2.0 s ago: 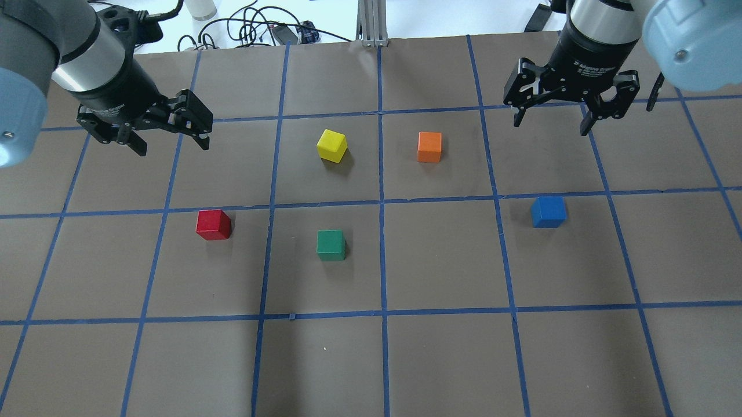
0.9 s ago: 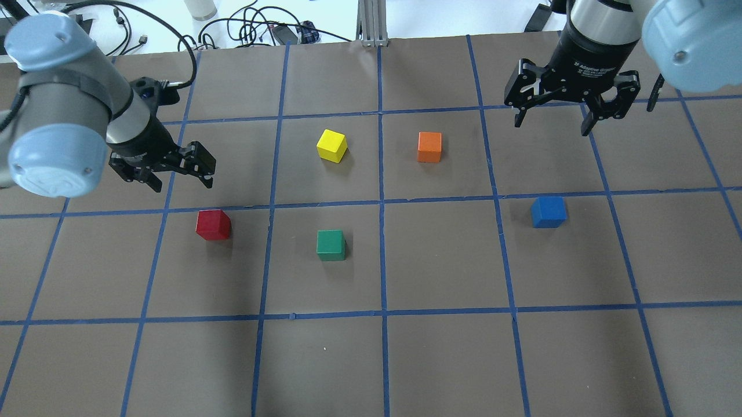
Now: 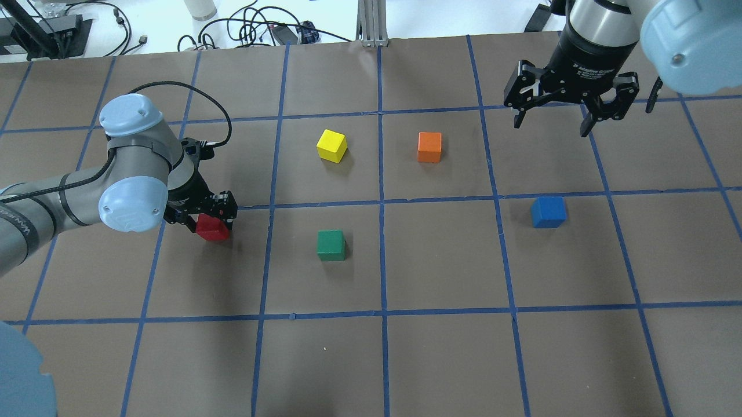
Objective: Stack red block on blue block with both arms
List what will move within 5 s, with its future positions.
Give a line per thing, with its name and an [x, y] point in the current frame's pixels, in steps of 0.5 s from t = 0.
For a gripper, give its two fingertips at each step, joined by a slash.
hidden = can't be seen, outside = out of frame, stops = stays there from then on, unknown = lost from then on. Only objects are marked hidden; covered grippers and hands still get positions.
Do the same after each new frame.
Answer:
red block: [213, 225] [211, 213] [233, 161] [335, 158] [412, 198] [426, 217] [426, 224] stops
robot's left gripper: [194, 228]/[230, 225] [192, 220]/[216, 219] [215, 161]/[241, 160] [331, 160]/[358, 158] [402, 203]/[428, 201] [413, 222]/[438, 221] [406, 220]/[446, 218] [344, 191]/[388, 185] [214, 146]/[264, 136] [159, 123]/[215, 117] [174, 136]/[228, 129]
robot's right gripper: [519, 124]/[579, 132] [519, 124]/[580, 132] [518, 131]/[577, 139] [514, 142]/[573, 150] [515, 141]/[574, 149] [515, 140]/[574, 148] [516, 138]/[575, 146] [511, 142]/[570, 150] [456, 165]/[508, 170] [416, 193]/[462, 196] [408, 208]/[451, 210]

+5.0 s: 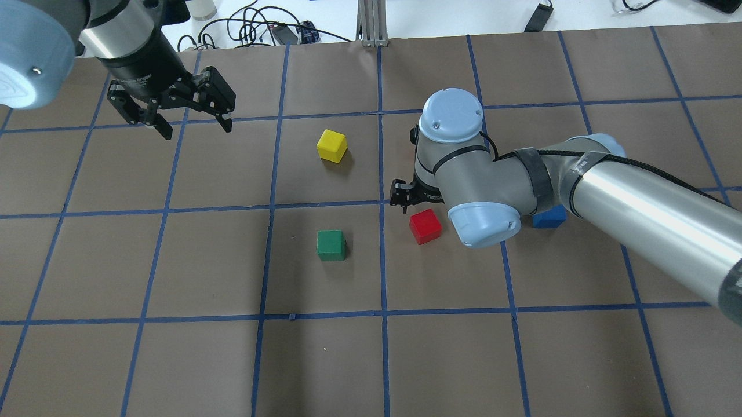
red block: [425, 226] [425, 226] [425, 228] [452, 212] [485, 193] [520, 190] [556, 193] [560, 199] stops
robot's left gripper: [173, 135]/[228, 128] [181, 149]/[234, 143] [181, 154]/[233, 148] [182, 156]/[234, 150] [184, 159]/[236, 153] [188, 165]/[240, 159] stops
robot's right gripper: [408, 208]/[451, 210] [404, 215]/[446, 216] [404, 226]/[442, 224] [412, 222]/[437, 220] [455, 190]/[481, 189] [528, 184]/[556, 182] [548, 188]/[575, 187] [546, 197]/[572, 196] stops

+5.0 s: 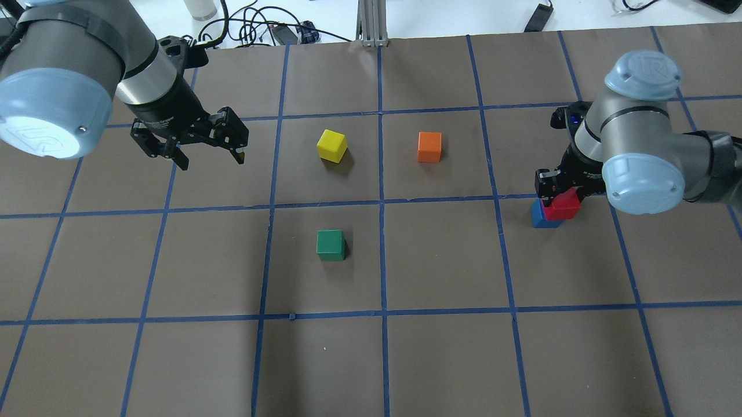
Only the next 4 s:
robot's left gripper: [189, 166]/[240, 160] [189, 166]/[240, 160] [189, 166]/[240, 160] [189, 166]/[240, 160] [189, 165]/[240, 160] [187, 165]/[239, 159] [181, 155]/[234, 150] [175, 136]/[230, 130] [183, 134]/[240, 131]
robot's right gripper: [547, 202]/[573, 201] [546, 202]/[573, 201] [545, 202]/[572, 201] [544, 200]/[574, 199] [552, 170]/[589, 168] [546, 135]/[589, 136] [504, 123]/[557, 124] [498, 136]/[553, 138] [495, 125]/[555, 132]

